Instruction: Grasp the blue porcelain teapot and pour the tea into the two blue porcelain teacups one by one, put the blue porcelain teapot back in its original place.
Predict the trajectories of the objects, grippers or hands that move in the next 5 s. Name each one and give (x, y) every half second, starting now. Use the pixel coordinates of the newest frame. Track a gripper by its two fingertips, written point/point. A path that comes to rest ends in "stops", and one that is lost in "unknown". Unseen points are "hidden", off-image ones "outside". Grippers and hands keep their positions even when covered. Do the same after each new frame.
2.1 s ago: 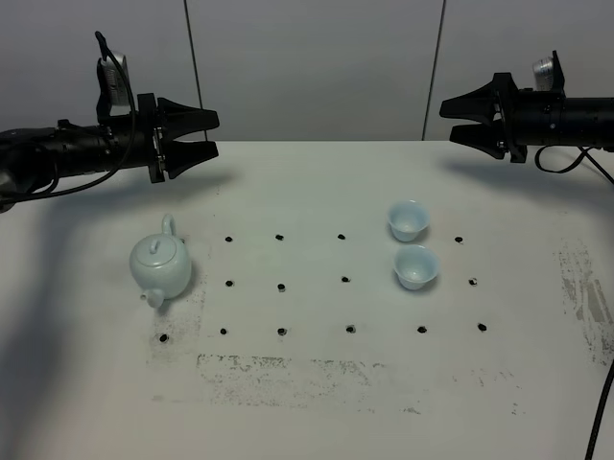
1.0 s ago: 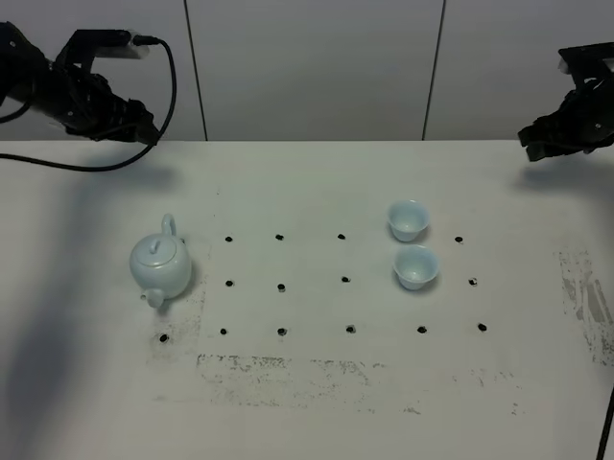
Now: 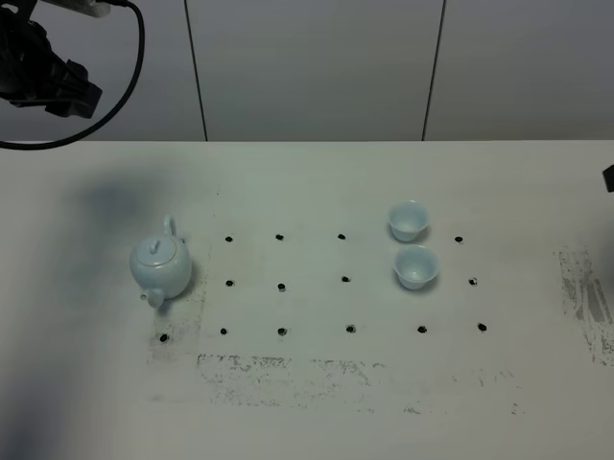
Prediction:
left gripper: (89, 116)/(101, 92) (88, 117)/(100, 92) (95, 114)/(105, 89) (96, 114)/(106, 89) (103, 120)/(114, 95) (132, 146)/(147, 123) (172, 190)/(195, 168) (188, 221)/(216, 198) (162, 227)/(190, 204) (146, 231)/(173, 206) (133, 232)/(161, 206)

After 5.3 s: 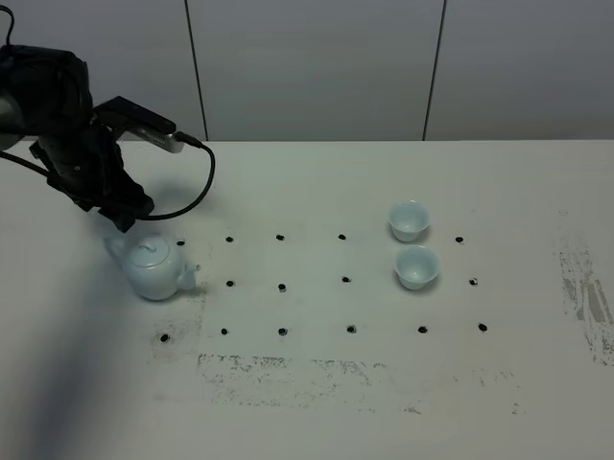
pale blue porcelain teapot: (153, 266) (153, 267) (153, 269) (157, 277) (161, 280) (161, 280) (161, 280) (162, 279) (163, 279) (164, 279) (172, 276)
left gripper: (125, 232)/(153, 206) (95, 213)/(116, 196) (115, 247)/(133, 227) (109, 283)/(129, 262) (115, 320)/(135, 285) (43, 264)/(69, 238) (116, 298)/(152, 268) (142, 317)/(174, 294) (160, 330)/(191, 313) (153, 325)/(192, 313) (150, 320)/(189, 313)

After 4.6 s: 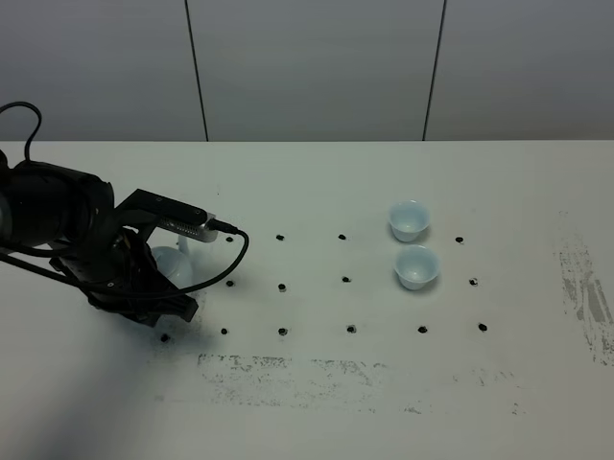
pale blue porcelain teapot: (164, 279) (173, 276) (178, 271) (183, 262) (222, 192) (283, 178) (339, 165) (344, 170) (349, 175) (352, 176) (354, 174)
left gripper: (153, 325)/(192, 312) (150, 319)/(189, 313) (153, 309)/(187, 312) (165, 300)/(187, 302) (201, 234)/(217, 244) (254, 208)/(261, 222) (303, 184)/(300, 203) (305, 182)/(297, 207) (307, 180)/(293, 211) (309, 177)/(290, 214) (314, 172)/(292, 210)

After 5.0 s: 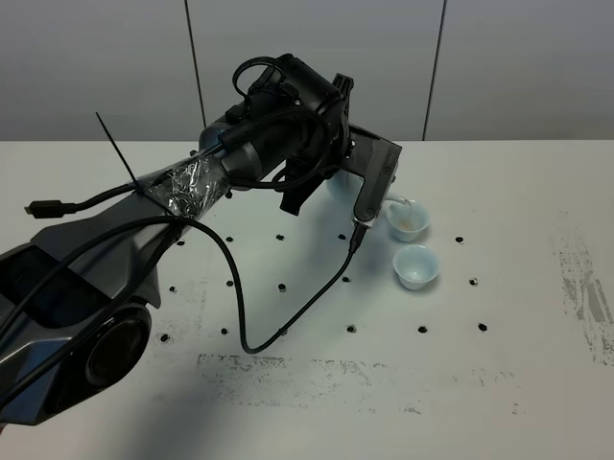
pale blue porcelain teapot: (354, 174) (354, 171) (353, 170) (354, 170) (356, 175) (356, 175) (356, 176) (344, 168) (333, 167) (322, 169) (329, 176)
left gripper: (314, 172)/(292, 210) (315, 169)/(292, 205) (313, 167)/(290, 204) (314, 165)/(291, 201) (317, 168)/(294, 203) (318, 169)/(295, 205) (318, 172)/(296, 209) (305, 173)/(291, 203) (296, 180)/(288, 208) (289, 189)/(284, 214) (298, 200)/(297, 224)

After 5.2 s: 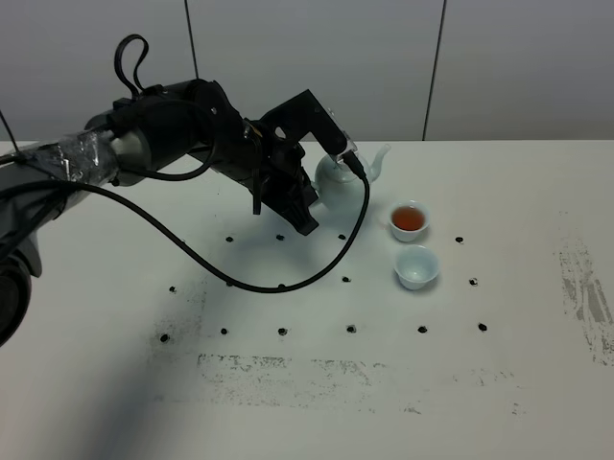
pale blue porcelain teapot: (342, 181) (343, 216) (333, 192) (345, 221) (351, 225) (356, 222) (361, 217) (365, 216) (366, 217) stops
left gripper: (313, 206)/(312, 230) (315, 237)/(315, 259) (298, 213)/(292, 240) (302, 232)/(284, 267) (307, 232)/(287, 271) (313, 228)/(293, 269) (319, 221)/(297, 262) (322, 216)/(298, 257) (323, 215)/(298, 253) stops

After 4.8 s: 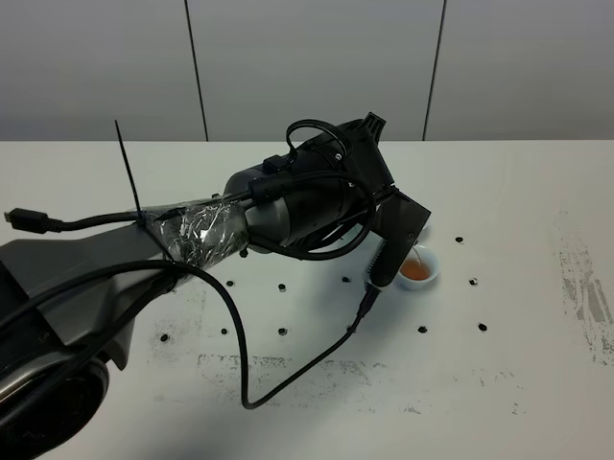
pale blue porcelain teapot: (368, 219) (368, 220) (367, 222) (369, 222) (370, 217) (365, 213) (345, 218) (336, 236) (290, 228) (238, 226) (167, 250)
left gripper: (326, 217)/(302, 254) (326, 217)/(302, 254) (325, 219)/(301, 258) (326, 222)/(301, 264) (327, 228)/(309, 271) (326, 233)/(314, 274) (310, 244)/(306, 277) (307, 268)/(310, 295) (264, 267)/(273, 287) (217, 270)/(232, 283) (152, 290)/(177, 295)

